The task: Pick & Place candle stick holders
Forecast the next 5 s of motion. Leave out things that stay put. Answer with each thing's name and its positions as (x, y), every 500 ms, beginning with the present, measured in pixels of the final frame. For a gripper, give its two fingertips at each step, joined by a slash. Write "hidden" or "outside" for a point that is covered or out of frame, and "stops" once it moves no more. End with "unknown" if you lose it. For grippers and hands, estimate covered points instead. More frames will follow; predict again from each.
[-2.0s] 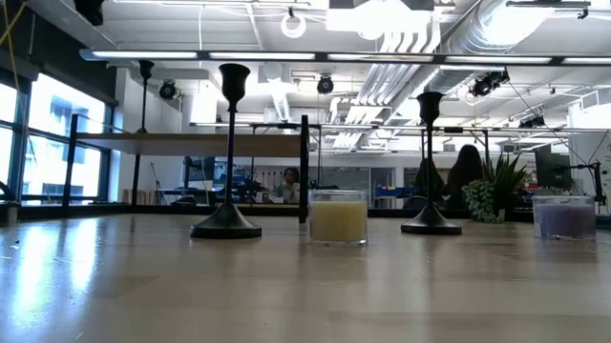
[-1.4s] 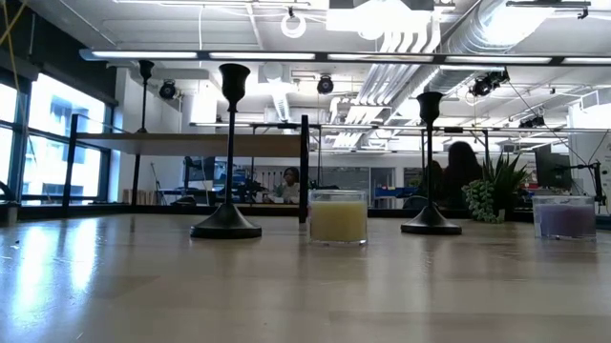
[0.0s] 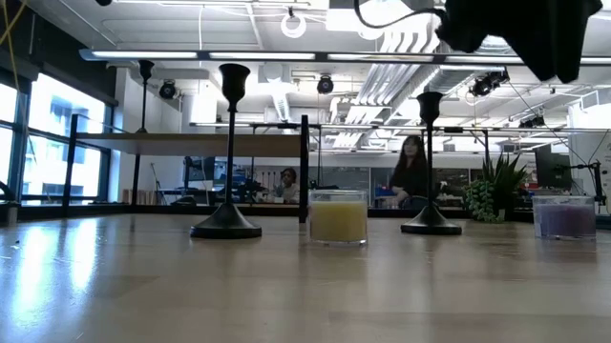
purple candle in glass jar: (564, 217) (564, 217) (564, 217) (564, 217) (564, 215) (564, 211) (566, 209) (576, 215) (581, 219) stops
robot's right gripper: (554, 80)/(574, 82) (537, 89)/(561, 93) (518, 93)/(551, 99) (534, 118)/(564, 116) (564, 172)/(579, 163) (559, 189)/(566, 182) (550, 205)/(557, 199) (561, 202)/(571, 199) (565, 204)/(574, 202) (563, 205)/(576, 201) (567, 204)/(581, 201)

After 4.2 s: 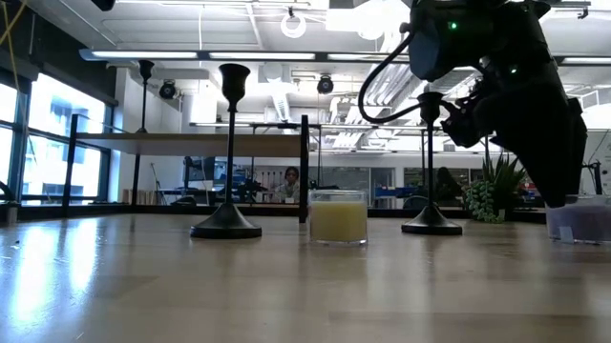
purple candle in glass jar: (581, 219) (581, 219) (581, 219) (580, 219) (579, 219) (578, 219) (580, 219) (572, 197) (484, 99) (399, 24) hidden
robot's right gripper: (561, 205)/(573, 202) (565, 204)/(579, 201) (571, 204)/(585, 201) outside (593, 245)/outside (572, 241)/(599, 236) (584, 238)/(603, 236) (603, 228)/outside (491, 110)/(511, 125) (368, 9)/(388, 38) outside/(331, 10)

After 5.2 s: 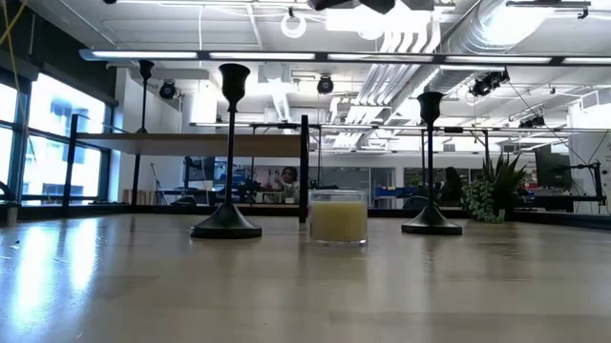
robot's right gripper: outside/(313, 5) outside outside outside stops

